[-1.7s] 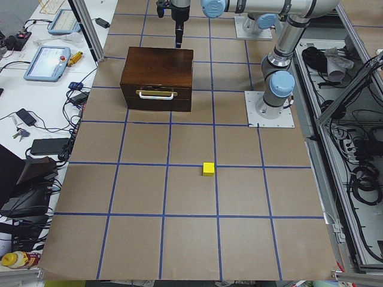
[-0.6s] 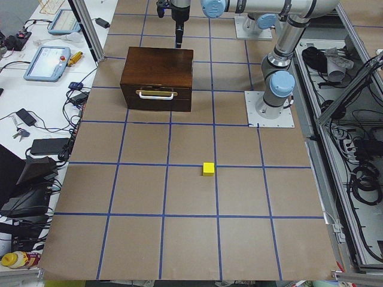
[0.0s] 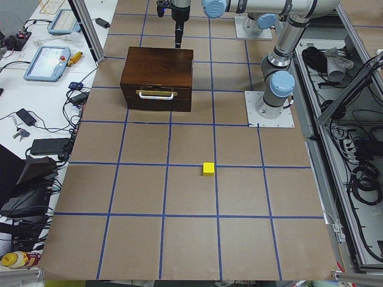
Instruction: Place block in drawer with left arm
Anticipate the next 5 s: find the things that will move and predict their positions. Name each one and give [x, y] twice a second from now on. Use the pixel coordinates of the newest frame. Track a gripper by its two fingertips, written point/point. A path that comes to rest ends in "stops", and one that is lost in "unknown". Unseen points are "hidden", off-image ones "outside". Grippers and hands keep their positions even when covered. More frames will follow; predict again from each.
robot's left gripper: [178, 49]/[180, 37] [176, 56]/[180, 44] [174, 64]/[180, 52] [175, 76]/[181, 63] [174, 98]/[177, 82] [173, 120]/[171, 104] [163, 123]/[160, 105] [157, 113]/[156, 96] stops

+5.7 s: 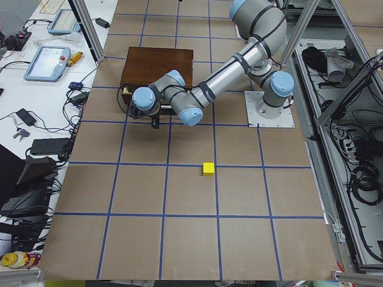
wooden drawer with white handle: [156, 99] [155, 102] [155, 105] [155, 107] stops
robot's left gripper: [159, 124]/[158, 107] [162, 132]/[161, 115] [164, 139]/[163, 122] [167, 142]/[165, 125] [168, 142]/[166, 125] [173, 131]/[171, 113] [184, 111]/[182, 93] [185, 87]/[184, 71] [178, 63]/[179, 49] [180, 50]/[180, 37] [179, 48]/[180, 36]

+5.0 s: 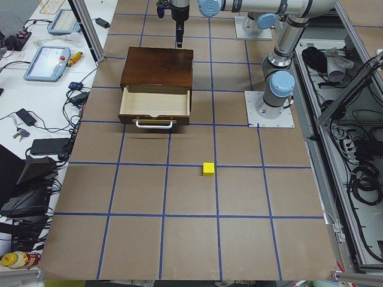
robot's left gripper: [179, 48]/[180, 36] [178, 47]/[179, 36] [177, 49]/[180, 38] [172, 68]/[179, 57] [175, 95]/[187, 83] [181, 122]/[197, 112] [189, 148]/[207, 141] [192, 159]/[211, 157] [199, 164]/[218, 164] [202, 165]/[220, 165] [201, 167]/[219, 167]

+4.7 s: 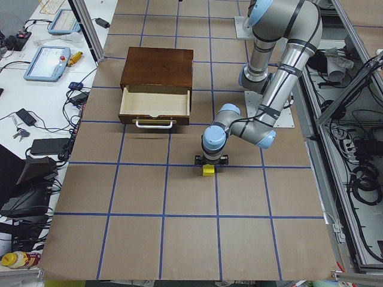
yellow block: [208, 169] [208, 169] [208, 169] [208, 169] [209, 170] [209, 170] [208, 169] [207, 168] [200, 158] [185, 136] [171, 115]
robot's left gripper: [202, 166]/[220, 166] [201, 168]/[219, 168] [201, 170]/[218, 169] [200, 171]/[217, 171] [203, 171]/[215, 171] [204, 171]/[214, 171] [204, 171]/[214, 171] [202, 170]/[212, 170] [195, 162]/[206, 162] [177, 140]/[189, 140] [161, 115]/[173, 115]

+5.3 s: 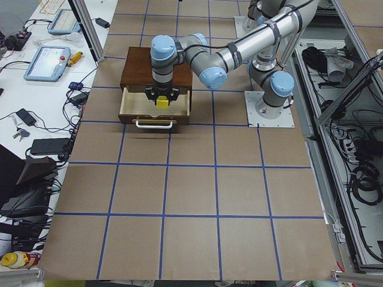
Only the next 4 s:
robot's left gripper: [157, 105]/[168, 105] [157, 101]/[168, 102] [160, 104]/[170, 105] [157, 104]/[171, 104] [158, 91]/[177, 91] [167, 77]/[185, 72] [170, 66]/[181, 55] [176, 53]/[180, 42] [182, 46]/[181, 35]

